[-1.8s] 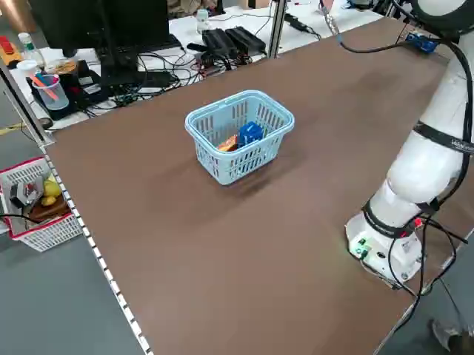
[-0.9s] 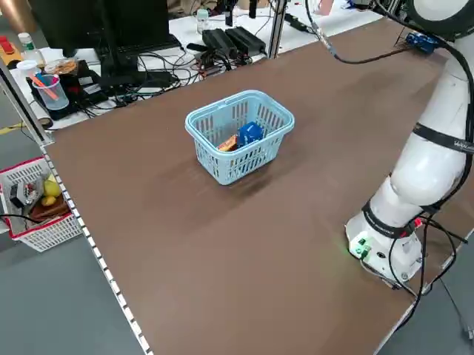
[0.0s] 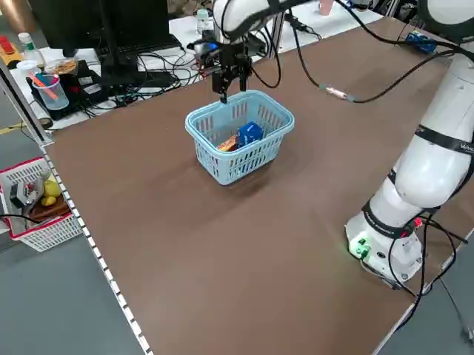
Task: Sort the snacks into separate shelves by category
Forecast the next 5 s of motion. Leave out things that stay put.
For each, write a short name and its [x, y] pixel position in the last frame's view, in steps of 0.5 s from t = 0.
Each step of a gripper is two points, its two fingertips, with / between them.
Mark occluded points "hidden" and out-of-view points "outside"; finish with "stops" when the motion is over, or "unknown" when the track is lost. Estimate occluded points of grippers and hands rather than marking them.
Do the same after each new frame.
blue snack box: [250, 142] [250, 142] [250, 142] [250, 142] [250, 142] [250, 142] [250, 136] [247, 106] [254, 76] [301, 51] [348, 49]
left gripper: [224, 103]/[243, 91] [232, 116]/[251, 104] [241, 129]/[259, 116] [240, 131]/[258, 119] [238, 134]/[258, 121] [241, 138]/[258, 127] [243, 134]/[258, 124] [242, 96]/[255, 87] [252, 60]/[262, 51] [303, 36]/[310, 29] [351, 37]/[358, 31]

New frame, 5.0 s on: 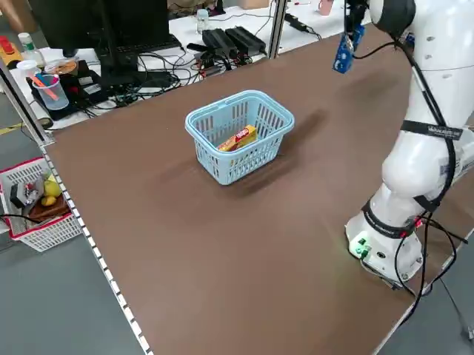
blue snack box: [348, 49] [357, 59] [366, 70] [373, 78] stops
left gripper: [351, 37]/[358, 31] [359, 49]/[367, 43] [367, 61]/[375, 55] [374, 70]/[383, 64] [371, 70]/[386, 63] [364, 51]/[379, 44] [358, 32]/[372, 26] [307, 37]/[313, 27] [273, 59]/[271, 47] [259, 89]/[251, 75] [244, 118]/[230, 103]

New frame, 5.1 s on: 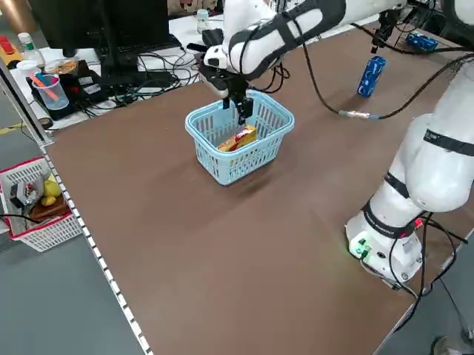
yellow snack box: [238, 144] [238, 144] [238, 144] [238, 144] [237, 145] [236, 145] [236, 134] [238, 107] [240, 79] [262, 68] [291, 60]
left gripper: [241, 124]/[226, 109] [245, 137]/[228, 122] [246, 144]/[231, 130] [247, 148]/[233, 136] [245, 147]/[234, 137] [243, 146]/[235, 138] [243, 134]/[237, 127] [247, 106]/[241, 98] [251, 78]/[245, 69] [274, 66]/[268, 58] [301, 58]/[295, 51]
right gripper: [373, 47]/[375, 53] [372, 53]/[375, 60] [372, 55]/[376, 62] [372, 56]/[376, 63] [372, 57]/[377, 64] [372, 58]/[377, 65] [373, 58]/[378, 65] [375, 57]/[379, 63] [377, 56]/[381, 62] outside outside

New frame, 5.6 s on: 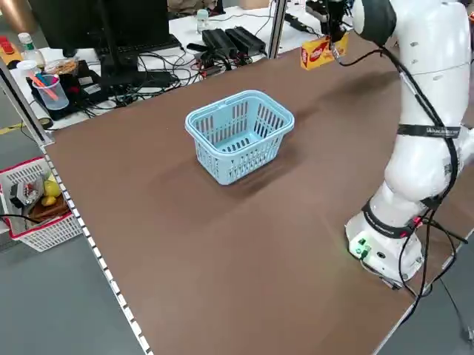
yellow snack box: [324, 51] [341, 56] [353, 64] [362, 72] [370, 80] [371, 82] [369, 83] stops
left gripper: [333, 49]/[328, 43] [350, 55]/[344, 50] [361, 63]/[356, 58] [369, 71]/[364, 66] [377, 79]/[372, 74] [378, 81]/[372, 76] [377, 81]/[371, 76] [376, 81]/[369, 75] [377, 78]/[366, 72] [378, 75]/[363, 67] [372, 56]/[357, 44]

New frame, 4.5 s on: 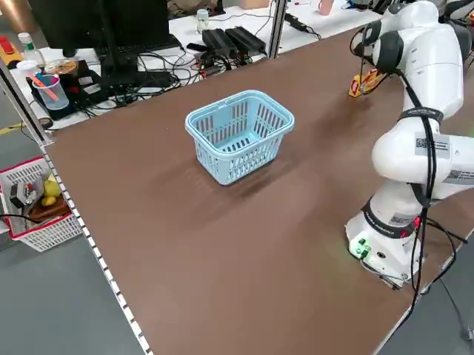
left gripper: [378, 75]/[363, 67] [372, 56]/[357, 44] [351, 43]/[336, 31] [319, 35]/[306, 26] [287, 27]/[276, 20] [273, 14]/[259, 17] [270, 5]/[254, 12] [270, 1]/[254, 7] [270, 0]/[253, 4] outside outside
right gripper: outside outside outside outside outside [390, 30]/[406, 38] [390, 31]/[406, 41] [389, 35]/[404, 46] [382, 44]/[397, 55] [377, 52]/[392, 62] [374, 59]/[388, 68]

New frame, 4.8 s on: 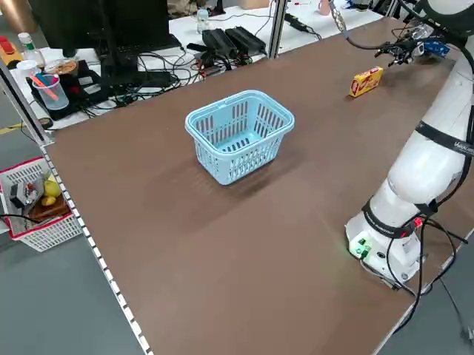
yellow snack box: [366, 81] [366, 81] [366, 81] [366, 81] [367, 77] [368, 73] [375, 65] [392, 51] [410, 38] hidden hidden
right gripper: [375, 56]/[389, 66] [373, 62]/[388, 72] [372, 67]/[386, 77] [371, 67]/[385, 77] [372, 63]/[384, 73] [374, 58]/[384, 68] [380, 50]/[389, 58] [391, 37]/[402, 42] [403, 23]/[416, 25] outside outside

